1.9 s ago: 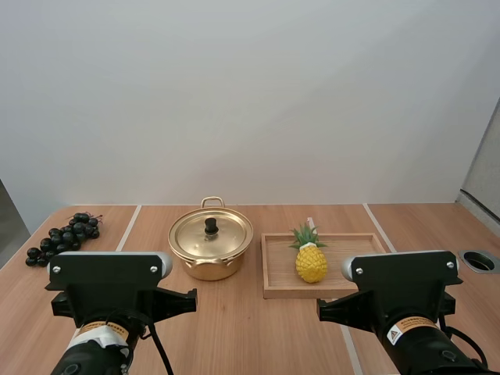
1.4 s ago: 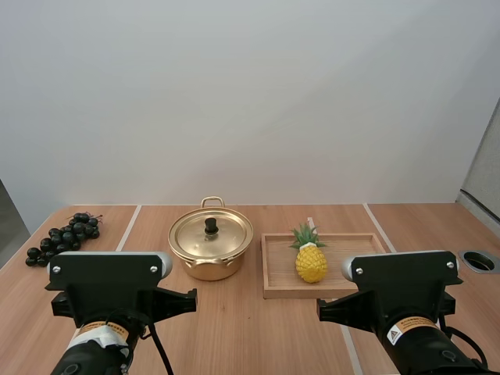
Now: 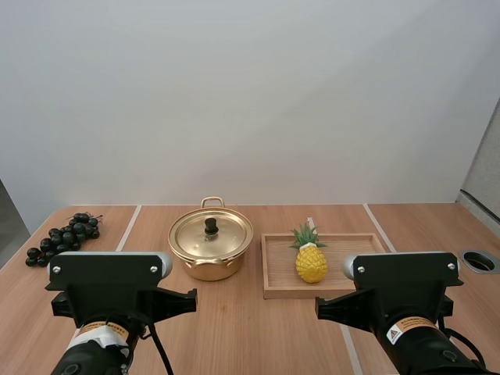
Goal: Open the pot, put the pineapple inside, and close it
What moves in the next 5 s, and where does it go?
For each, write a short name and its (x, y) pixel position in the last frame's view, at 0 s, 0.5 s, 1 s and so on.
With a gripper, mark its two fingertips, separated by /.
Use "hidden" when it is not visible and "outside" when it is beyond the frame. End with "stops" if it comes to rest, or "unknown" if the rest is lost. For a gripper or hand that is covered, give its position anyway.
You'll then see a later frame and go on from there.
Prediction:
robot's left gripper: (145, 267)/(145, 267) (144, 266)/(144, 266) (145, 266)/(145, 266) (131, 267)/(156, 265) (117, 268)/(167, 265) (73, 167)/(142, 172) (62, 121)/(137, 140) (126, 118)/(174, 135) (184, 165)/(216, 179) (193, 200)/(220, 214) (200, 199)/(226, 211)
robot's right gripper: (361, 280)/(361, 280) (361, 280)/(361, 280) (361, 280)/(361, 280) (343, 280)/(384, 279) (340, 281)/(387, 279) (362, 237)/(415, 223) (382, 195)/(440, 175) (380, 217)/(431, 196) (386, 231)/(437, 211) (377, 236)/(428, 218) (379, 239)/(432, 223)

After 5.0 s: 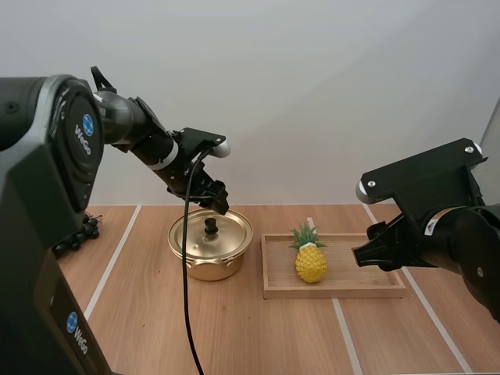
gold pot lid with black knob: (211, 233) (211, 233) (210, 182) (210, 131) (209, 80) hidden hidden hidden hidden hidden hidden
yellow toy pineapple: (310, 256) (310, 256) (310, 256) (310, 256) (310, 256) (310, 256) (310, 256) (310, 256) (311, 256) (312, 255) (285, 216)
robot's left gripper: (200, 199)/(226, 211) (202, 219)/(225, 231) (206, 225)/(221, 233) (211, 217)/(220, 221) (202, 74)/(215, 79) outside outside stops
robot's right gripper: (379, 239)/(432, 223) (380, 242)/(432, 227) (380, 242)/(432, 227) (380, 242)/(432, 227) (378, 235)/(430, 220) (331, 245)/(375, 237) (314, 271)/(354, 264) (305, 234)/(342, 228) (298, 258)/(332, 256) (297, 267)/(328, 263) (294, 261)/(321, 256)

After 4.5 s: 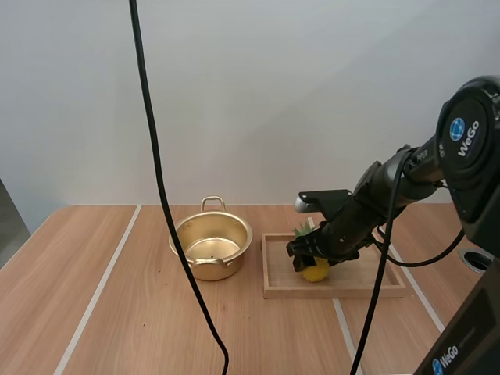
yellow toy pineapple: (312, 255) (285, 216) (259, 176) (232, 137) (225, 185) (220, 226) (221, 235) (218, 238) (213, 245) stops
robot's right gripper: (297, 267)/(328, 263) (294, 261)/(321, 256) (278, 175)/(305, 175) (219, 142)/(243, 136) (203, 207)/(222, 196) (209, 235)/(226, 225) (210, 247)/(227, 237) (209, 247)/(227, 239) (212, 244)/(231, 232) (224, 157)/(251, 145) (303, 70)/(342, 58)

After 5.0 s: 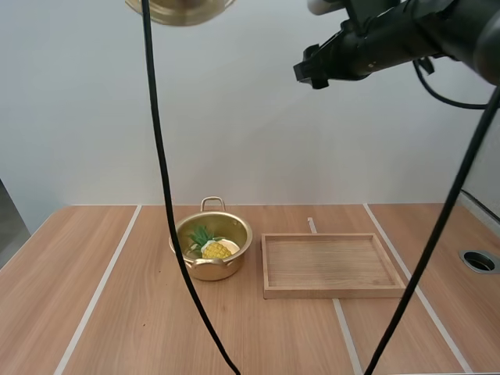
gold pot lid with black knob: (180, 2) (191, 76) (202, 150) (213, 224) (207, 227) (210, 234) stops
robot's left gripper: outside (195, 121)/(208, 127) (206, 185)/(217, 190) (209, 216)/(218, 220) (203, 218)/(212, 223) (205, 227)/(213, 231) (205, 227)/(215, 233) (196, 156)/(223, 169) outside (81, 39)/(158, 55) (111, 168)/(171, 178)
robot's right gripper: (303, 70)/(342, 58) (340, 6)/outside (344, 20)/(402, 4) (341, 29)/(398, 14) (341, 31)/(398, 16) (345, 34)/(402, 16) (345, 34)/(402, 16) (351, 37)/(407, 17) (349, 0)/outside (355, 110)/(410, 108) (334, 184)/(383, 175)

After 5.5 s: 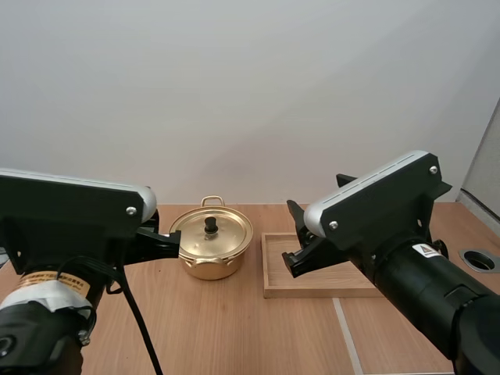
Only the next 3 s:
robot's left gripper: (79, 191)/(143, 196) (97, 256)/(150, 256) (103, 269)/(155, 266) (104, 269)/(154, 266) (130, 267)/(130, 267) (134, 265)/(135, 265) (135, 266)/(135, 266)
robot's right gripper: (291, 207)/(339, 183) (326, 227)/(375, 222) (326, 259)/(372, 261) (310, 280)/(354, 273) (306, 280)/(351, 273) (331, 262)/(377, 267) (355, 278)/(370, 280)

